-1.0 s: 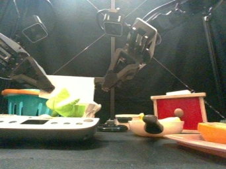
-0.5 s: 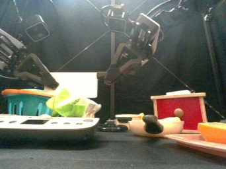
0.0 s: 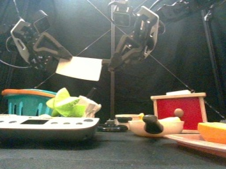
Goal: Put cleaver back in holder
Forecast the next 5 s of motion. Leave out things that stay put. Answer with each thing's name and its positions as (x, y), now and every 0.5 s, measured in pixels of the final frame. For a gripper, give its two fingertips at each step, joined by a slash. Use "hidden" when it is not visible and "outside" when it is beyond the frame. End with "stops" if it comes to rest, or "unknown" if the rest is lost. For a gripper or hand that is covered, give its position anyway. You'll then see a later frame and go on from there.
white cleaver with black handle: (84, 68) (90, 67) (99, 65) (97, 76) (97, 85) (98, 85) (98, 87) (98, 89) (97, 90) stops
left gripper: (72, 57)/(70, 60) (65, 40)/(66, 49) (60, 53)/(61, 62) (57, 59)/(58, 67) (56, 60)/(58, 68) (56, 60)/(57, 69) (56, 61)/(57, 69) (56, 61)/(57, 69) (55, 62)/(56, 70) stops
right gripper: (111, 70)/(110, 67) (111, 64)/(108, 61) (113, 59)/(111, 57) (109, 69)/(106, 67) (109, 77)/(106, 75) (109, 77)/(106, 75) (110, 78)/(106, 77) (110, 80)/(107, 79) (108, 82)/(105, 80) (106, 82)/(103, 80) (106, 82)/(102, 81)

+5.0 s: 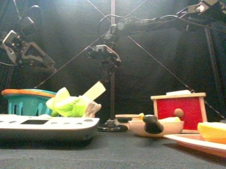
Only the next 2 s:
white cleaver with black handle: (96, 90) (95, 91) (94, 91) (91, 91) (89, 91)
right gripper: (106, 82)/(102, 81) (106, 83)/(102, 81) (103, 83)/(100, 81) (99, 83)/(96, 81) (94, 83)/(91, 81)

